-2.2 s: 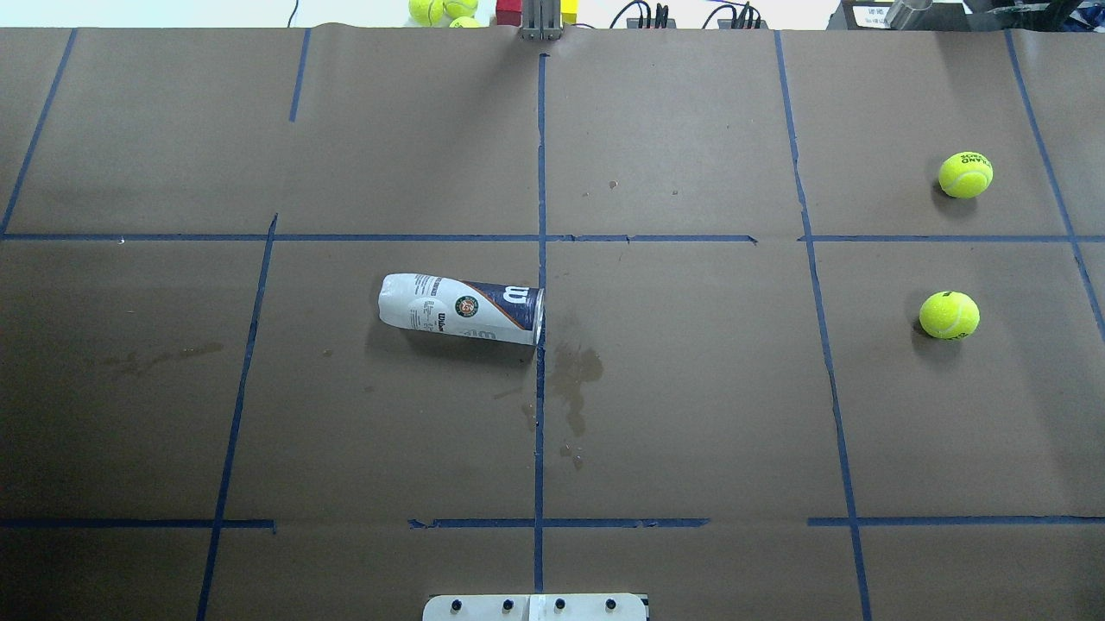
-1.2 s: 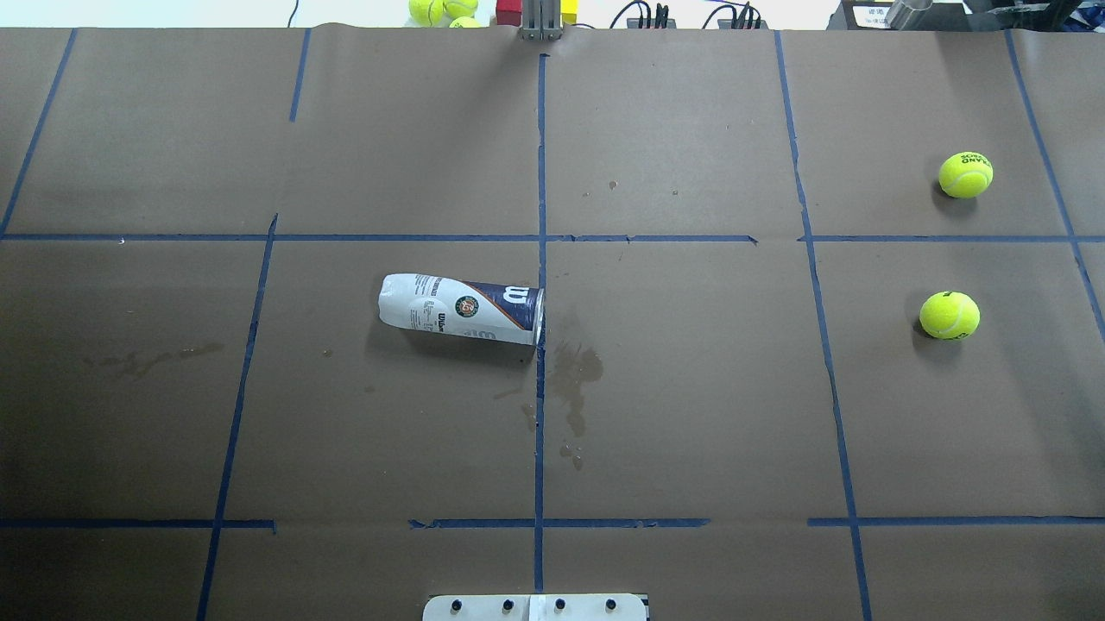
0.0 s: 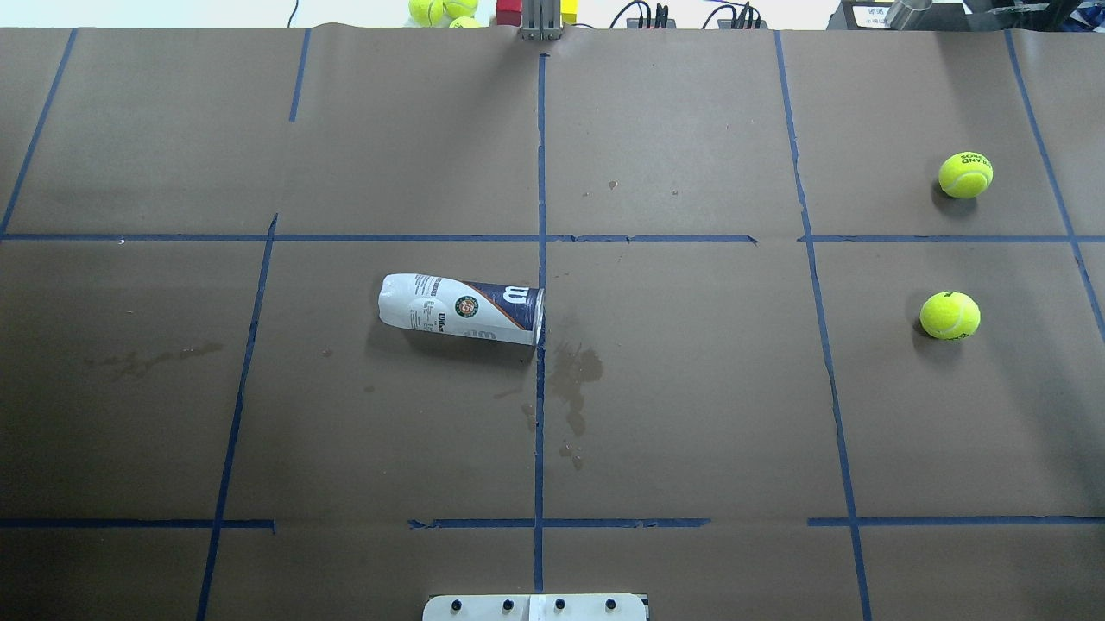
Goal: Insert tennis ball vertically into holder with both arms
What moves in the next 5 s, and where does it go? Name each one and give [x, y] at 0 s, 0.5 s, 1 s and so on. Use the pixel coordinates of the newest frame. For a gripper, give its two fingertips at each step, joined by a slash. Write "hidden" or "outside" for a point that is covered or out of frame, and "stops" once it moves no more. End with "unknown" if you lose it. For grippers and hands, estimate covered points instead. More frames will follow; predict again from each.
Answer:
robot's left gripper: outside [107, 60]/[142, 120] [324, 119]/[344, 185] [434, 168]/[443, 240] [480, 239]/[480, 310] [507, 266]/[509, 336] [516, 260]/[521, 326] [520, 267]/[525, 331] [523, 286]/[526, 349] [519, 287]/[522, 349] [516, 295]/[519, 356]

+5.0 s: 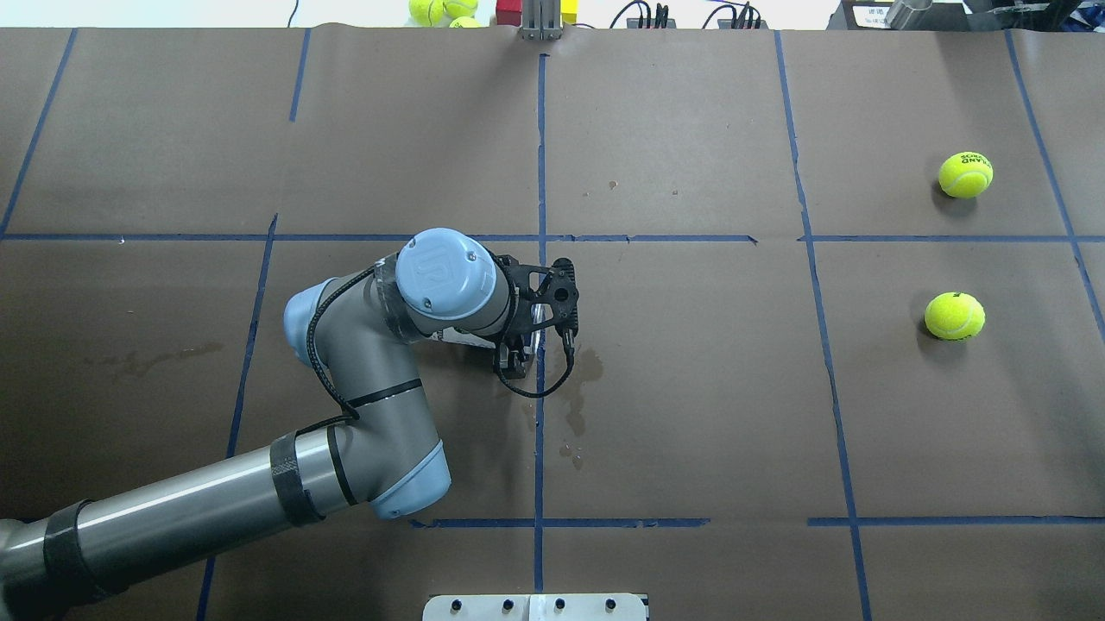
tennis ball can: [461, 314] [462, 313] [463, 302] hidden [591, 281] [586, 270] [575, 259] [560, 260] [563, 273] [563, 285] [555, 289]
robot's left gripper: [516, 294]/[519, 355] [520, 298]/[521, 352] [528, 277]/[527, 328] [577, 254]/[587, 306] [626, 233]/[653, 288] [639, 214]/[669, 274] [588, 210]/[613, 262] [567, 211]/[591, 257] [573, 223]/[596, 269] [574, 241]/[596, 286] [565, 242]/[588, 289]

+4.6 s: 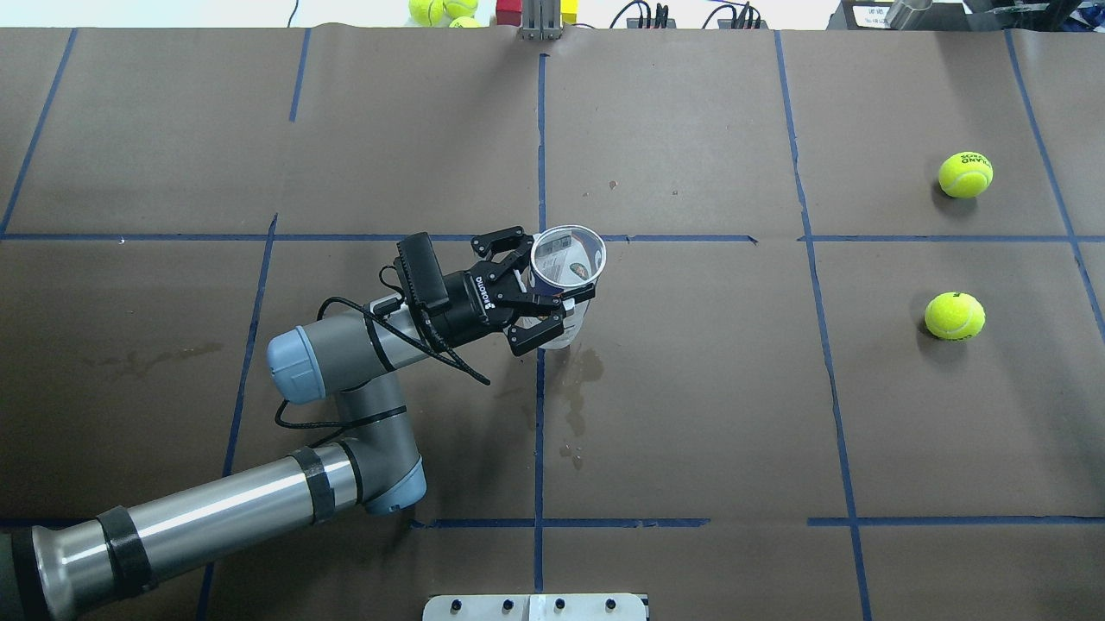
tennis ball can: [563, 288] [553, 289] [541, 290] [527, 291] stops
robot's left gripper: [572, 242]/[594, 288] [562, 240]/[586, 289] [544, 237]/[570, 288] [533, 237]/[561, 291] [526, 238]/[554, 295] stops
robot's right gripper: outside outside outside outside outside outside outside [1016, 255]/[1078, 237] [977, 276]/[1032, 255] [950, 295]/[1003, 272] [934, 312]/[986, 287]

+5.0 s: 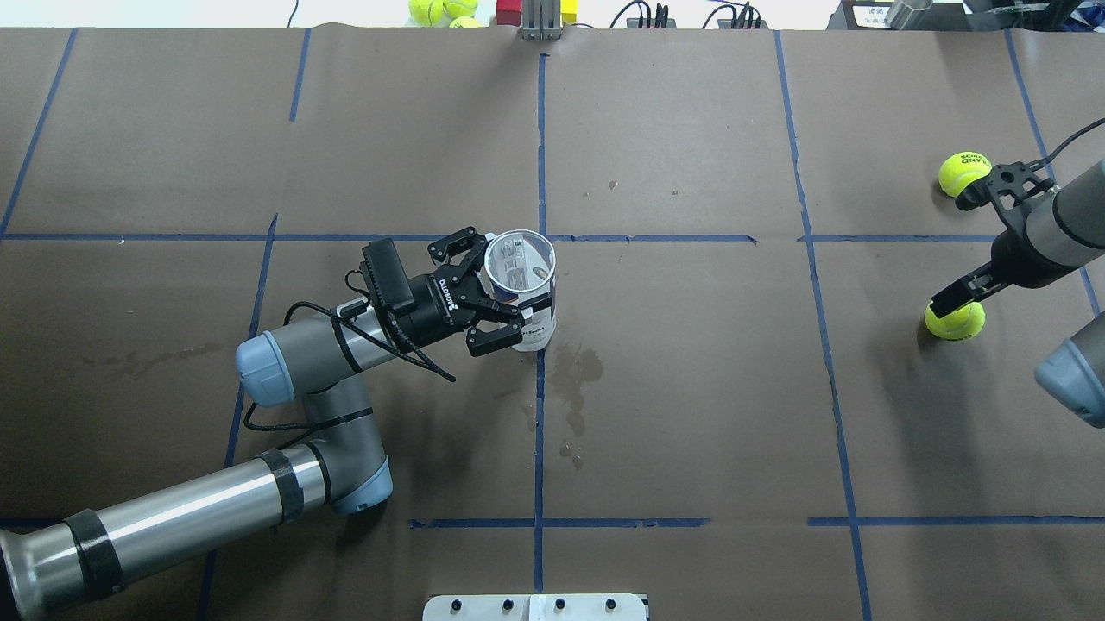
yellow tennis ball: [955, 316] [955, 316] [956, 316] [940, 280] [913, 232] [799, 200] [696, 208] [630, 210] [570, 210] [516, 211] [516, 224]
robot's right gripper: [935, 311]/[987, 286] [926, 326]/[977, 300] [930, 329]/[976, 306] [916, 307]/[952, 289] [885, 245]/[928, 229] [761, 202]/[818, 196] [657, 210]/[719, 211] [559, 218]/[622, 222] [510, 217]/[573, 222] [485, 209]/[547, 214] [484, 223]/[545, 226]

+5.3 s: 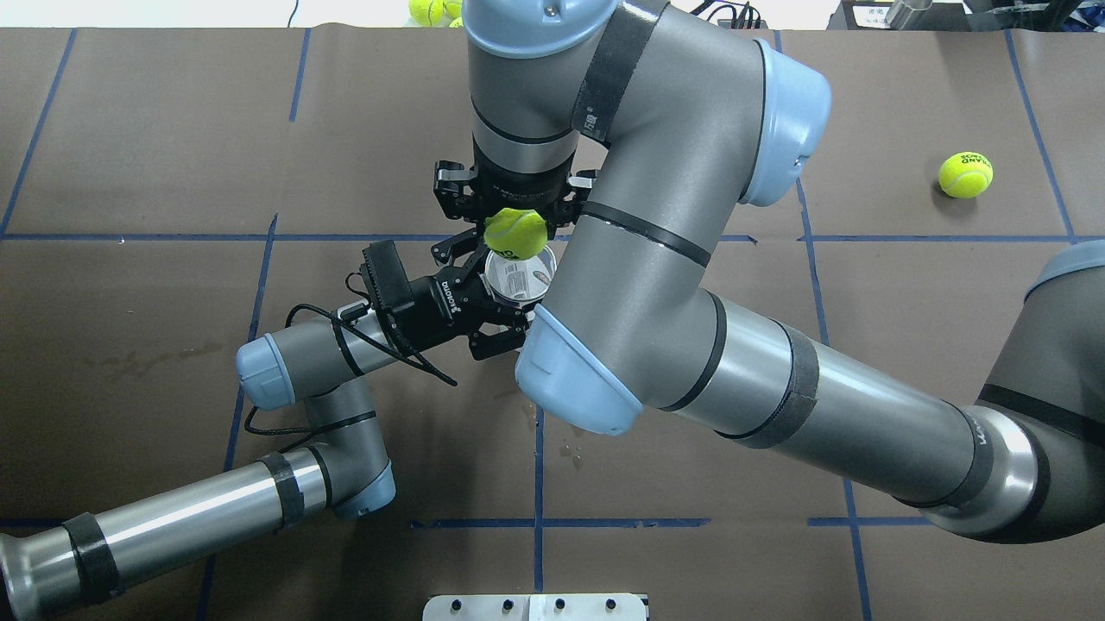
yellow tennis ball: [516, 231] [533, 332] stops
robot's right gripper: [485, 228]/[547, 231] [474, 232]/[560, 234] [477, 230]/[564, 233] [589, 200]/[673, 195] [779, 135]/[856, 117] [938, 97]/[1006, 69] [967, 112]/[1027, 84] [978, 129]/[1036, 102] stops

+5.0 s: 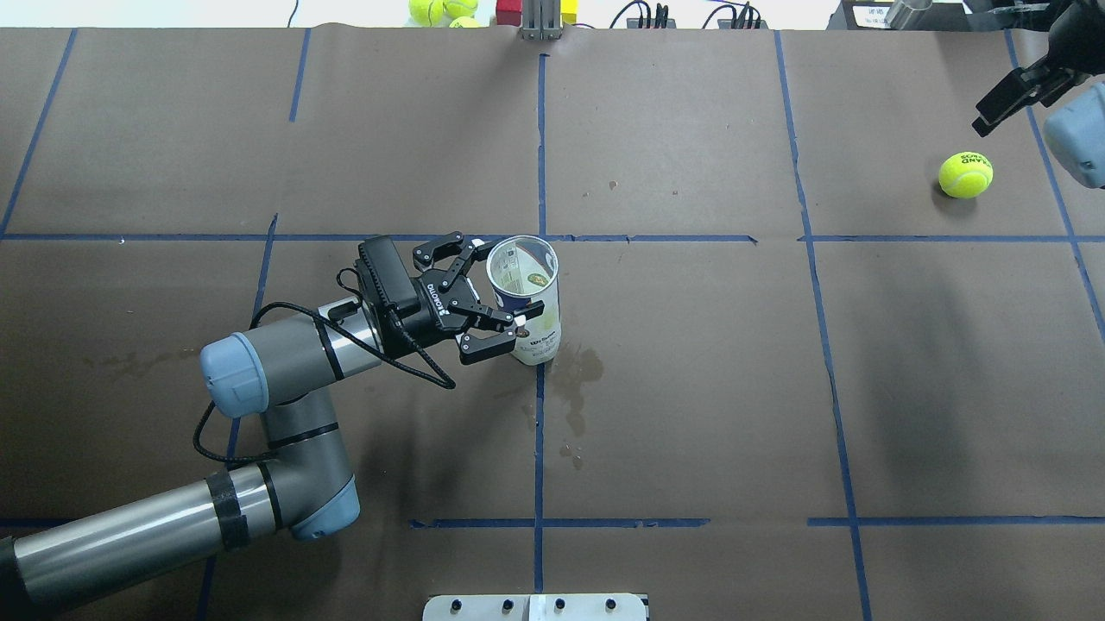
yellow tennis ball with logo: [965, 174] [965, 174] [965, 174] [965, 174] [965, 174] [965, 174] [963, 173] [947, 154] [898, 129] [797, 128] [713, 138]
robot's right gripper: [980, 132]/[1038, 105] [985, 154]/[1040, 128] [980, 163]/[1029, 137] [964, 171]/[1011, 144] [958, 186]/[1005, 159] [947, 197]/[994, 169] [947, 201]/[992, 172] [936, 180]/[967, 161] [886, 146]/[922, 132] [772, 153]/[815, 147] [633, 167]/[684, 168]

